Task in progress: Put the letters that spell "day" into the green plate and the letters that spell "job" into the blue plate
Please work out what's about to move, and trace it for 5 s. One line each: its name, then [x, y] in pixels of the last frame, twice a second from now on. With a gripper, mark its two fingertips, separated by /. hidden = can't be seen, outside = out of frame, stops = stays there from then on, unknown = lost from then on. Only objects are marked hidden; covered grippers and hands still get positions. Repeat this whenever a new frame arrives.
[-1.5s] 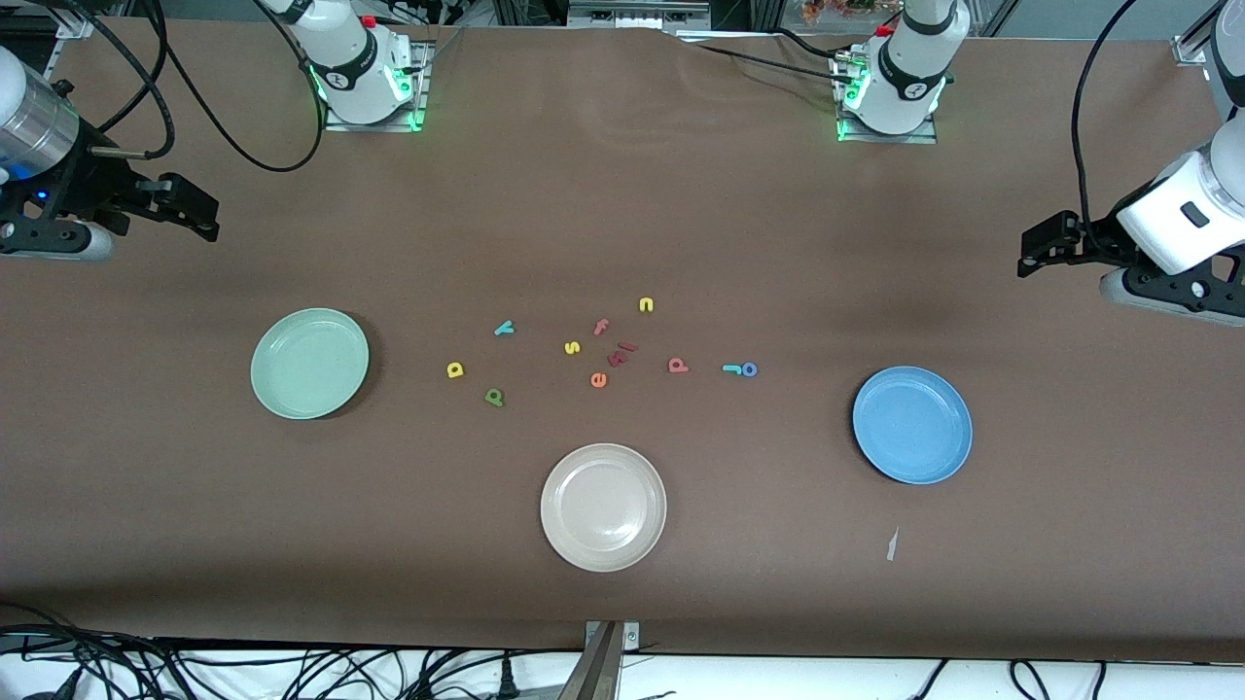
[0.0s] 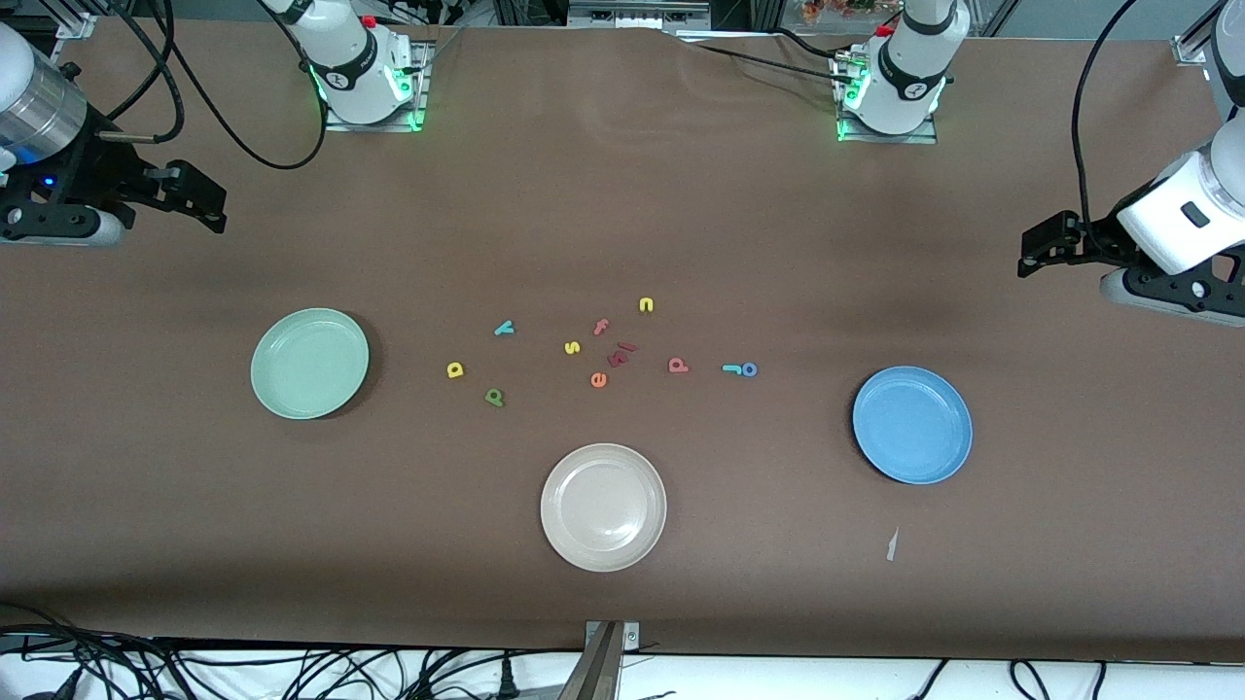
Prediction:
robot's left gripper: [1021, 270]/[1097, 285] [1022, 270]/[1097, 285] [1021, 270]/[1097, 285] [1021, 270]/[1097, 285] [1021, 270]/[1096, 285] [1021, 270]/[1096, 285] [1021, 270]/[1096, 285] [1021, 270]/[1096, 285] [1010, 263]/[1083, 279] [935, 268]/[997, 289] [842, 289]/[894, 315]
robot's right gripper: [136, 223]/[219, 227] [137, 223]/[219, 227] [137, 223]/[220, 226] [137, 223]/[220, 227] [150, 224]/[233, 226] [149, 225]/[232, 227] [152, 227]/[235, 228] [155, 227]/[237, 229] [156, 228]/[238, 229] [172, 227]/[253, 225] [174, 228]/[255, 227]

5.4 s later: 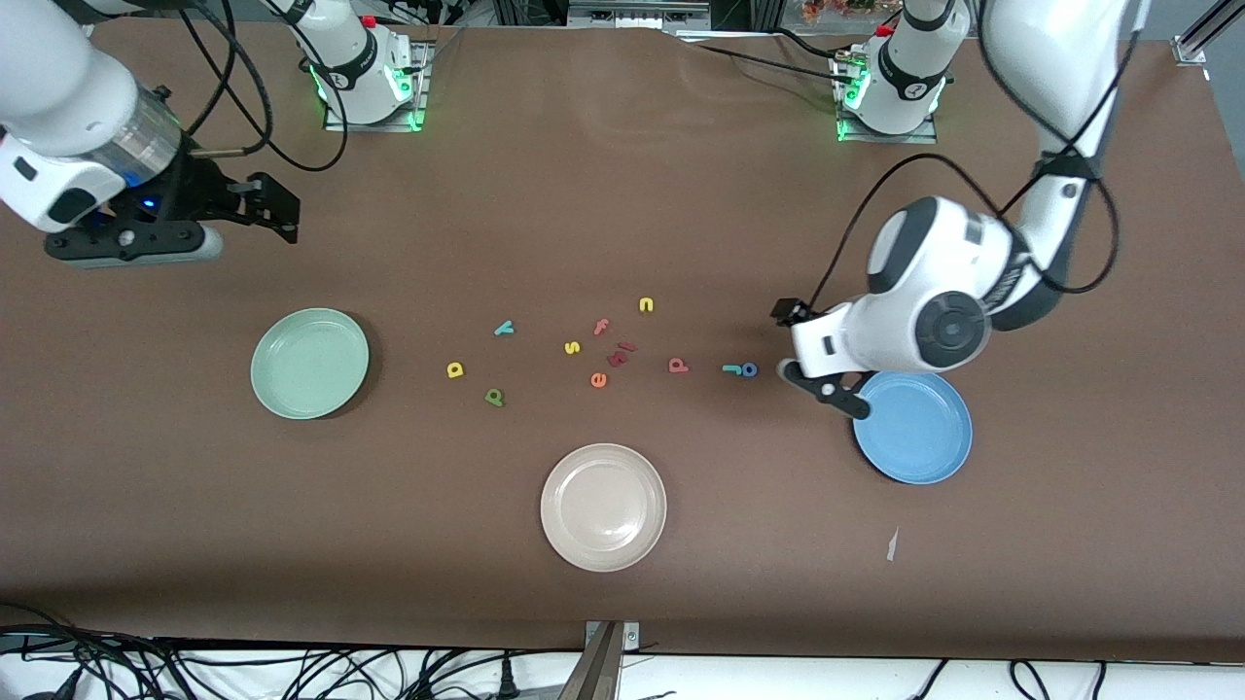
robot's left gripper: [780, 320]/[829, 349] [745, 346]/[789, 378] [740, 347]/[779, 379] [740, 350]/[771, 377] [738, 353]/[762, 375] [738, 355]/[760, 375] [738, 357]/[756, 375] [743, 362]/[753, 372] [773, 354]/[784, 365] [868, 368]/[875, 382] [901, 378]/[906, 393]
robot's right gripper: [212, 243]/[291, 238] [271, 274]/[343, 264] [302, 299]/[372, 289] [327, 309]/[395, 299] [335, 321]/[400, 312] [382, 344]/[438, 334] [412, 350]/[461, 336] [434, 369]/[482, 350] [428, 385]/[474, 366] [433, 387]/[472, 371] [438, 379]/[461, 369]

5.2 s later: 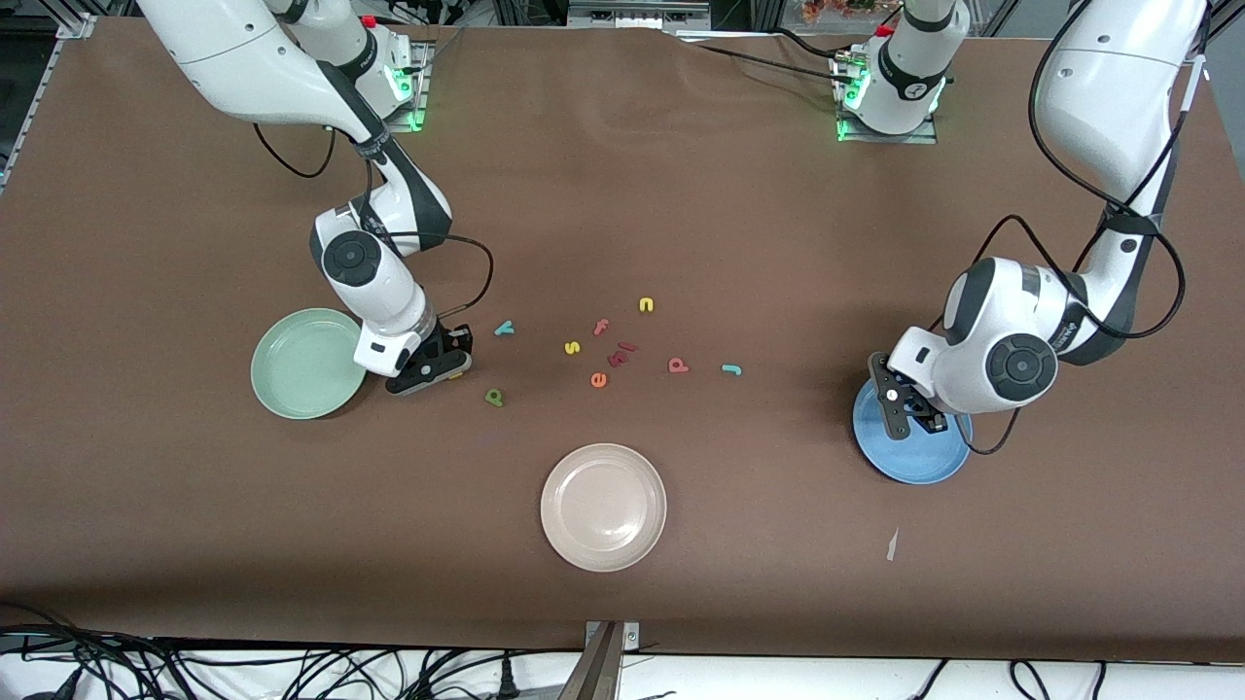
yellow letter a: [455, 369] [455, 369] [455, 369] [455, 369] [435, 373] [322, 364] [311, 349] hidden [309, 346] stops
robot's left gripper: [901, 384]/[905, 399] [899, 378]/[905, 409] [880, 367]/[887, 420] [771, 343]/[794, 390] [735, 339]/[759, 383] [721, 343]/[739, 381] [729, 353]/[742, 383] [735, 369]/[739, 378] [735, 370]/[738, 377] [752, 374]/[755, 382] [830, 381]/[832, 390]
robot's right gripper: [437, 377]/[459, 368] [437, 375]/[459, 365] [445, 371]/[468, 361] [446, 371]/[459, 365] [428, 376]/[443, 370] [308, 364]/[324, 356] [283, 344]/[312, 329] [333, 340]/[377, 322] [438, 332]/[481, 320] [482, 329]/[524, 320] [481, 327]/[521, 319]

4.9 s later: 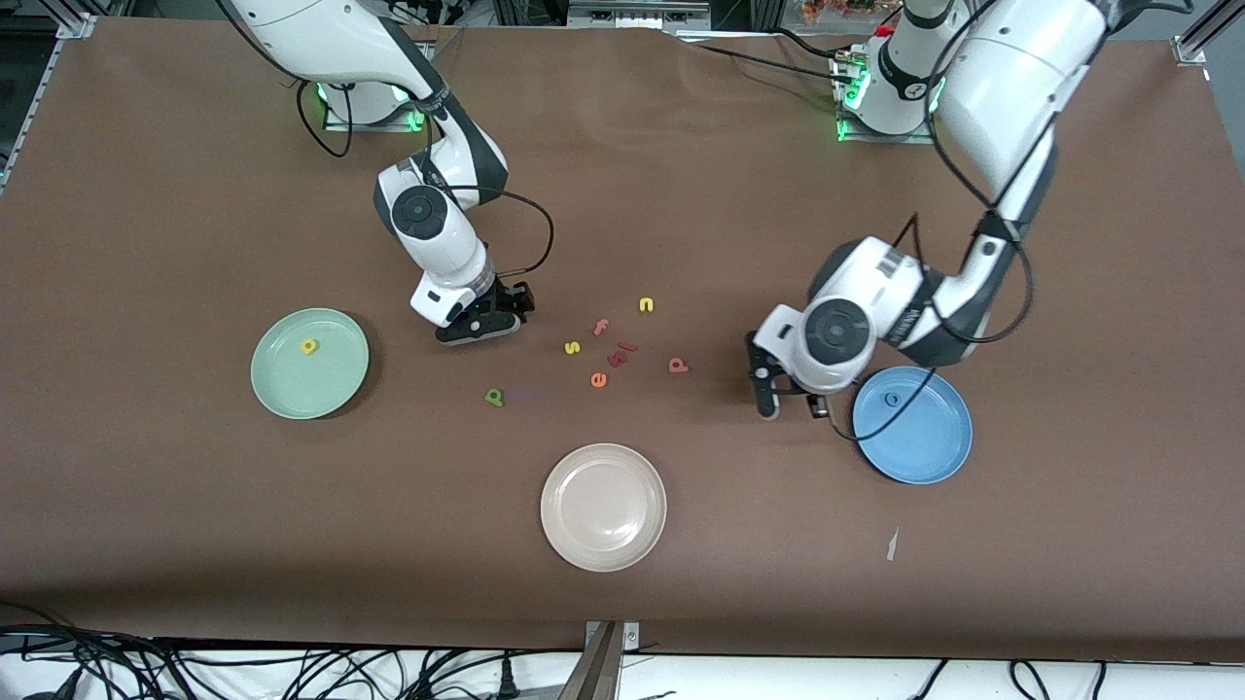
teal letter y: hidden hidden hidden hidden hidden [504, 336] [502, 338] [500, 340] [467, 341] [399, 342] [331, 331]
robot's left gripper: [806, 378]/[807, 386] [891, 392]/[891, 401] [940, 392]/[939, 401] [940, 400]/[939, 409] [937, 386]/[928, 426] [888, 363]/[884, 416] [852, 355]/[858, 408] [776, 334]/[796, 383] [697, 332]/[732, 371] [655, 333]/[703, 347] [667, 355]/[717, 360]
robot's right gripper: [481, 328]/[522, 320] [487, 325]/[526, 315] [486, 327]/[522, 319] [488, 328]/[520, 321] [490, 330]/[516, 324] [499, 329]/[510, 326] [492, 331]/[500, 329] [495, 331]/[499, 330] [487, 330]/[492, 329] [403, 329]/[408, 327] [297, 329]/[301, 327]

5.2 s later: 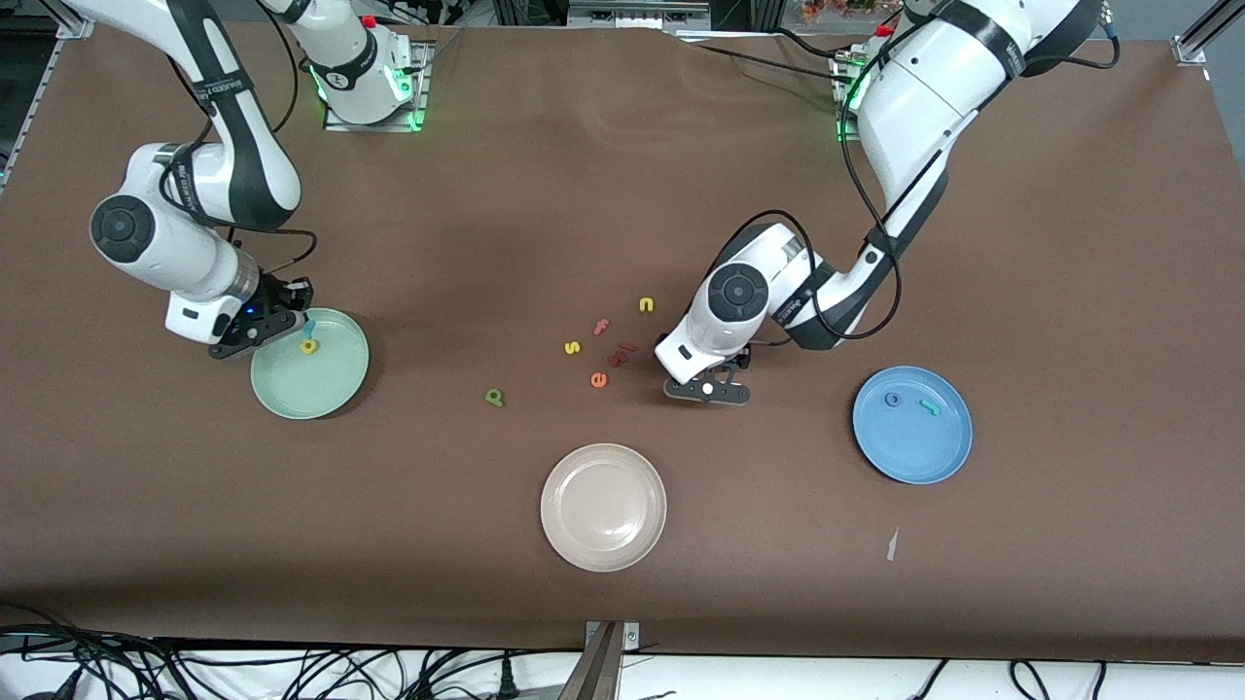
robot's left gripper: [670, 358]/[720, 364] [660, 360]/[705, 369] [662, 363]/[703, 372] [665, 364]/[697, 370] [668, 365]/[688, 369] [683, 371]/[702, 376] [747, 373]/[765, 383] [834, 387]/[848, 404] [886, 388]/[896, 408] [891, 404]/[896, 424] [887, 392]/[897, 439]
robot's right gripper: [297, 321]/[303, 318] [286, 319]/[323, 302] [277, 326]/[326, 304] [282, 345]/[333, 322] [335, 380]/[386, 361] [395, 406]/[448, 394] [463, 398]/[513, 393] [469, 400]/[519, 394] [471, 400]/[519, 395] [475, 399]/[517, 394] [484, 395]/[524, 390]

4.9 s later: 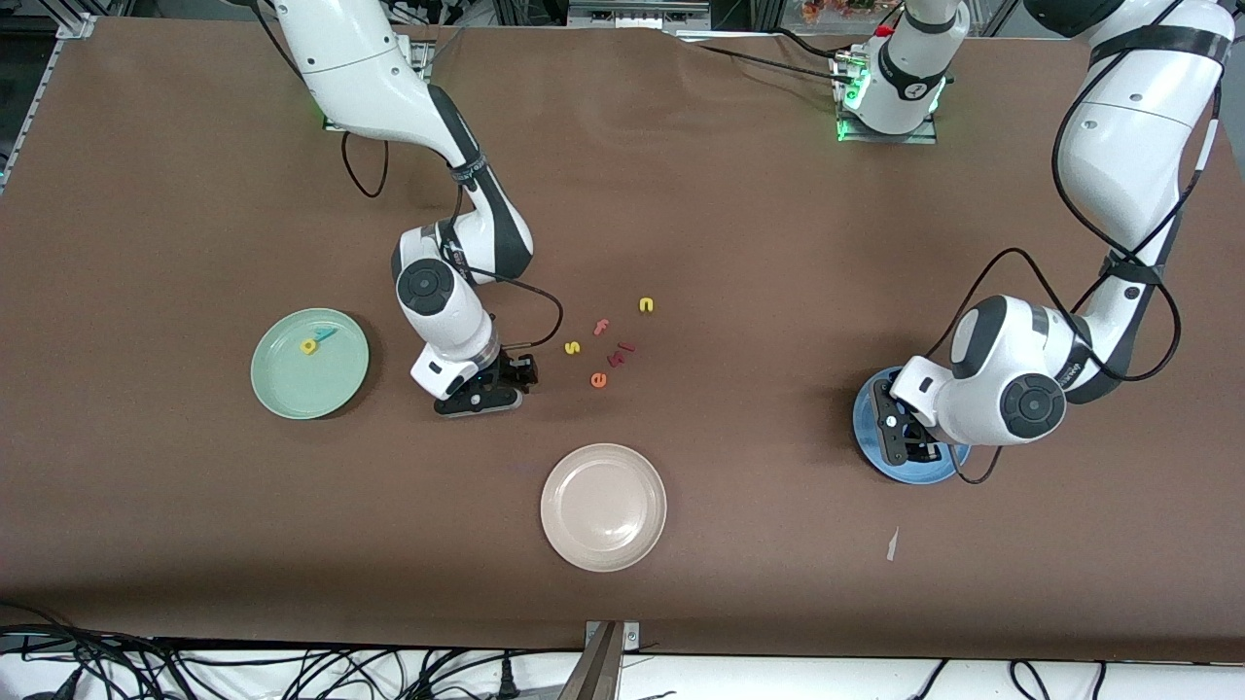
robot's left gripper: [887, 394]/[896, 437] [887, 390]/[898, 441] [887, 386]/[898, 438] [886, 365]/[907, 416] [878, 342]/[919, 386] [901, 322]/[965, 347] [950, 301]/[1023, 320] [1066, 307]/[1137, 304] [1102, 292]/[1176, 285] [1099, 265]/[1171, 257] [1095, 261]/[1167, 253]
robot's right gripper: [484, 396]/[524, 390] [484, 398]/[509, 394] [487, 397]/[503, 394] [456, 385]/[474, 382] [334, 367]/[352, 362] [294, 316]/[313, 310] [274, 321]/[326, 304] [263, 314]/[321, 301] [221, 282]/[290, 269] [175, 245]/[253, 231] [167, 237]/[246, 225]

